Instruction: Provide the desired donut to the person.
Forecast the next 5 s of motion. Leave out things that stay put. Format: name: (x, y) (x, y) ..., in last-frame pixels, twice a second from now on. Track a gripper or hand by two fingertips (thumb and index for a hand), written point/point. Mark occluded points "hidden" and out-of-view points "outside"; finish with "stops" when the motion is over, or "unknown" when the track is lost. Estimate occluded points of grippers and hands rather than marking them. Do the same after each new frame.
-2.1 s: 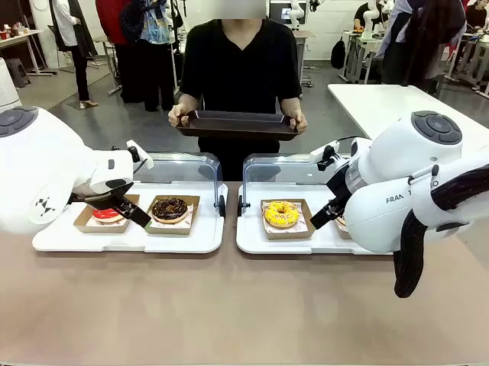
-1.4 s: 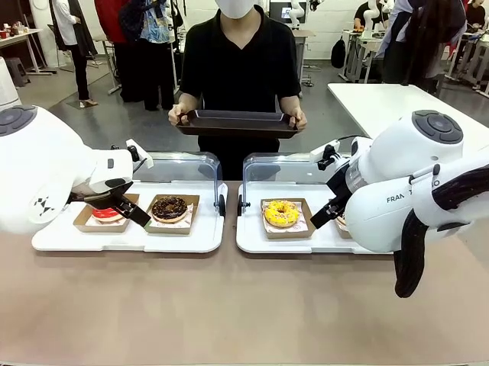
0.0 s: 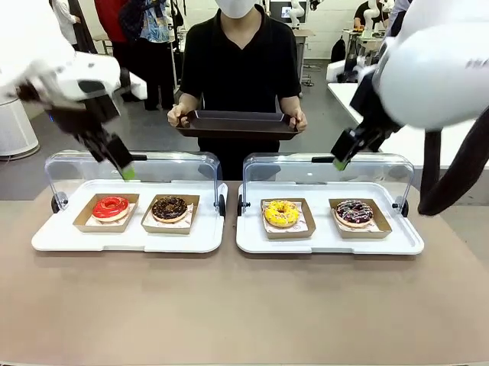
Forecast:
hand on the left: (183, 116)/(177, 125) (185, 115)/(179, 125) (185, 115)/(180, 125) (184, 116)/(179, 126) (182, 116)/(176, 126) (182, 116)/(176, 126) (182, 114)/(176, 124) (183, 114)/(177, 124) (181, 112)/(177, 124) (165, 73)/(155, 68) (172, 114)/(167, 141)
hand on the right: (294, 120)/(298, 129) (297, 120)/(301, 129) (298, 120)/(302, 131) (298, 122)/(302, 132) (296, 122)/(300, 134) (296, 120)/(300, 133) (296, 117)/(301, 130) (294, 112)/(300, 125) (295, 112)/(301, 125) (296, 113)/(302, 126) (296, 108)/(301, 120)
robot's left gripper: (130, 179)/(106, 163) (122, 145)/(96, 127) (125, 150)/(99, 133) (55, 129)/(65, 129) outside outside outside stops
robot's right gripper: (370, 149)/(338, 165) (389, 123)/(354, 144) (384, 128)/(354, 148) (402, 132)/(404, 141) (475, 133)/(486, 136) outside outside stops

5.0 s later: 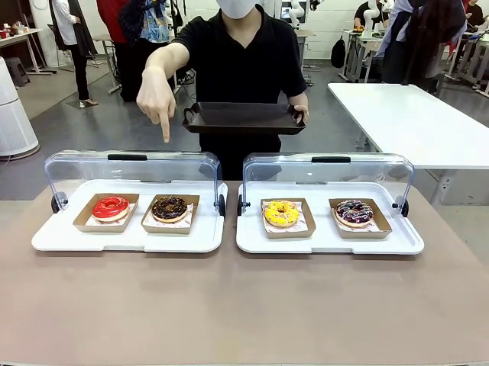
dark brown serving tray: (244, 119) (241, 120) (234, 122) (232, 123) (238, 123) (243, 123) stops
hand on the left: (172, 114)/(167, 141) (172, 119)/(169, 146) (169, 122)/(167, 148) (168, 124)/(167, 149) (172, 123)/(170, 148) (176, 121)/(173, 148) stops
hand on the right: (296, 108)/(301, 120) (292, 108)/(297, 121) (286, 110)/(291, 123) (285, 111)/(291, 124) (291, 112)/(297, 125) (298, 112)/(303, 125) stops
robot's left gripper: outside outside outside (34, 167)/(67, 141) (102, 231)/(120, 201) (111, 229)/(127, 198) (110, 230)/(127, 200) (122, 238)/(139, 210) (133, 236)/(148, 211) (135, 243)/(148, 219) (139, 242)/(150, 219)

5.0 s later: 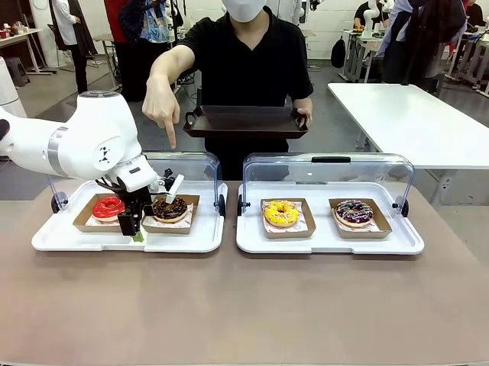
chocolate donut in paper box: (170, 213) (170, 213) (170, 213) (170, 213) (169, 213) (164, 214) (150, 193) (138, 161) (141, 146) stops
dark brown serving tray: (246, 122) (245, 122) (245, 122) (245, 122) (246, 122) (246, 122) (247, 122) (247, 123) (244, 124) (240, 122) (234, 127)
hand on the left: (176, 121)/(174, 148) (177, 121)/(174, 147) (178, 120)/(175, 147) (178, 120)/(175, 147) (178, 120)/(175, 147) (176, 119)/(173, 146) (175, 112)/(172, 129) (182, 108)/(175, 115) (188, 113)/(181, 125) (182, 109)/(173, 122) (168, 112)/(160, 126)
robot's left gripper: (139, 242)/(150, 219) (141, 244)/(152, 221) (148, 238)/(150, 232) (149, 236)/(150, 233) (149, 234)/(149, 234) (147, 234)/(147, 234) (121, 213)/(121, 213) (100, 172)/(101, 172) (109, 160)/(109, 160) stops

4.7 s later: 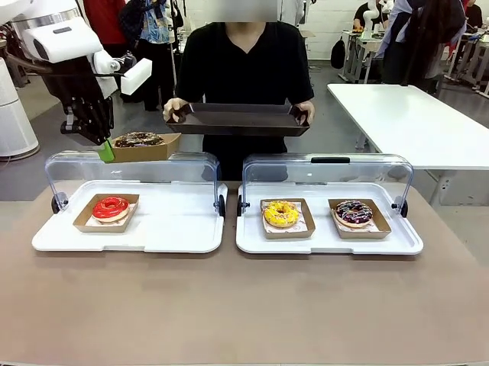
chocolate donut in paper box: (143, 147) (142, 146) (142, 146) (161, 103) (180, 111) (188, 117) (185, 122) (182, 124) (180, 124) (181, 122) (188, 119)
dark brown serving tray: (238, 120) (231, 133) (229, 136) (225, 135) (225, 134) (223, 134) (222, 134) (221, 135) (219, 135) (220, 132) (226, 127)
hand on the left: (178, 107)/(169, 120) (162, 116)/(154, 130) (160, 118)/(151, 132) (155, 120)/(148, 133) (152, 117)/(147, 132) (151, 114)/(145, 131) (150, 115)/(144, 131) (148, 116)/(143, 132) (147, 116)/(141, 132) (149, 114)/(143, 130) (158, 111)/(153, 127)
hand on the right: (300, 108)/(306, 122) (303, 117)/(305, 134) (302, 120)/(303, 138) (300, 120)/(301, 137) (299, 119)/(300, 136) (298, 119)/(300, 137) (296, 119)/(298, 137) (294, 119)/(296, 137) (292, 119)/(294, 137) (292, 116)/(293, 135) (292, 112)/(295, 130)
robot's left gripper: (109, 160)/(110, 160) (109, 160)/(110, 160) (110, 160)/(110, 159) (130, 117)/(130, 117) (159, 119)/(159, 119) (168, 124)/(168, 124) (162, 132)/(168, 119) (162, 131)/(168, 119) (160, 130)/(169, 114) (145, 130)/(155, 115) (110, 175)/(124, 151)

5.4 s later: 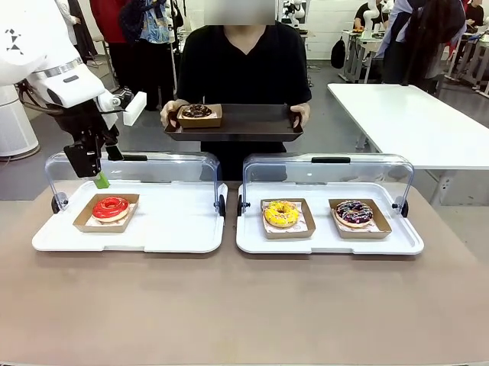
hand on the left: (171, 108)/(166, 124) (177, 110)/(171, 125) (181, 112)/(175, 126) (182, 113)/(176, 127) (182, 114)/(176, 128) (182, 114)/(176, 128) (182, 113)/(176, 126) (182, 112)/(176, 124) (181, 111)/(176, 124) (178, 112)/(173, 124) (173, 114)/(167, 126)
hand on the right: (292, 109)/(297, 125) (291, 111)/(297, 126) (291, 113)/(297, 127) (292, 114)/(297, 128) (292, 114)/(297, 129) (292, 114)/(297, 128) (297, 106)/(303, 119) (304, 90)/(316, 98) (281, 122)/(286, 141) (281, 127)/(284, 154) (279, 126)/(282, 154)
robot's left gripper: (105, 188)/(119, 163) (106, 188)/(120, 163) (80, 151)/(99, 130) (22, 130)/(42, 116) outside/(1, 115) outside stops

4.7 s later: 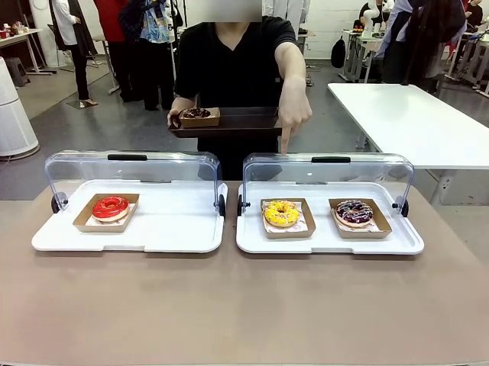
robot's right gripper: outside (464, 126)/(480, 140) (387, 122)/(394, 151) (355, 177)/(361, 202) (345, 185)/(352, 210) (346, 185)/(353, 209) (338, 189)/(344, 213) (309, 203)/(312, 227) (298, 205)/(301, 226) stops

